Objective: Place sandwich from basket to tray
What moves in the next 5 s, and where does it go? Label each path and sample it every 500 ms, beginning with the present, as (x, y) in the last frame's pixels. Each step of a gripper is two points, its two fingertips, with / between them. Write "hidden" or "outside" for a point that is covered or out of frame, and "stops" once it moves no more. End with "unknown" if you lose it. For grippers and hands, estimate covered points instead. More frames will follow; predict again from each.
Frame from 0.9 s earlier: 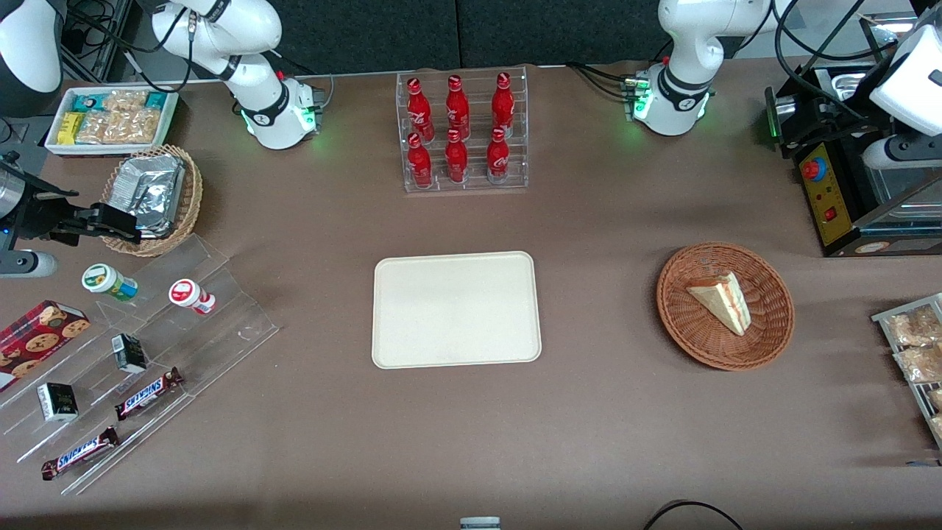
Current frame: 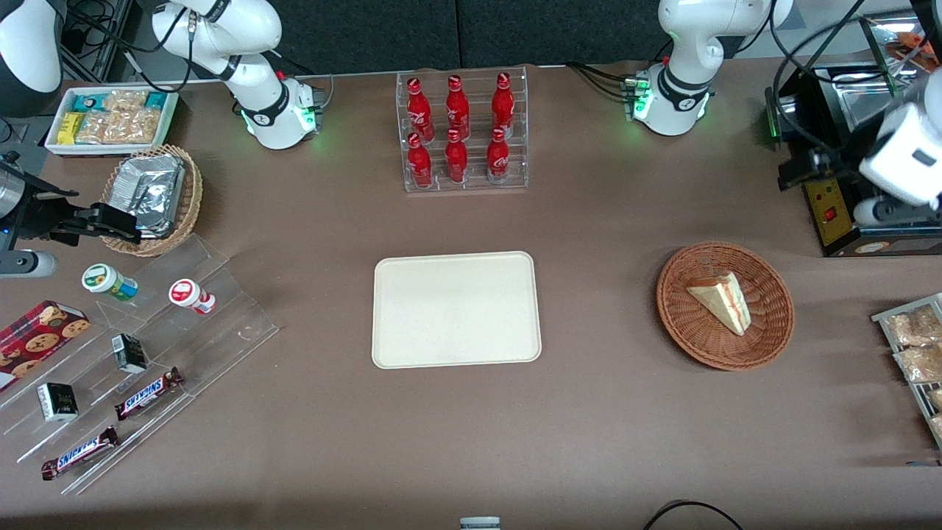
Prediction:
triangular sandwich: (723, 302) (723, 302) (723, 302) (723, 302) (723, 303) (723, 303) (723, 303) (725, 304) (727, 299) (694, 277) (589, 291)
gripper: (783, 184)/(846, 175) (773, 250)/(822, 228) (748, 287)/(780, 255) (724, 296)/(747, 265) (714, 295)/(736, 266) (716, 297)/(738, 270) (715, 297)/(733, 273) (721, 296)/(727, 288) (724, 283)/(729, 279) (691, 257)/(698, 252) (580, 263)/(587, 260)

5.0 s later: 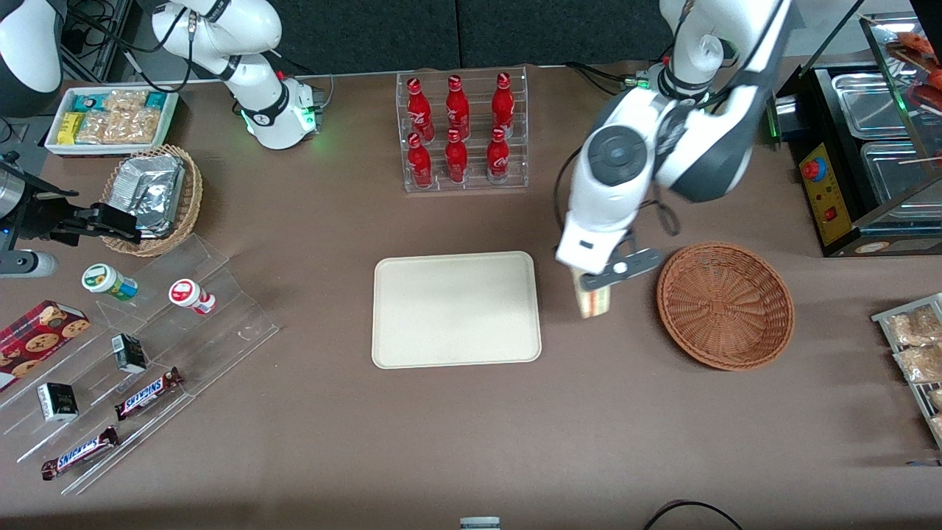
triangular sandwich: (592, 290) (553, 296) (514, 303) (481, 308) stops
gripper: (587, 260)/(594, 257) (513, 288)/(519, 286) (482, 282)/(488, 281) (480, 289)/(486, 288) (471, 293)/(493, 289) (456, 295)/(497, 286) (480, 277)/(526, 262) (563, 241)/(613, 216) (641, 211)/(697, 188) (764, 137)/(831, 123) (815, 91)/(879, 86)

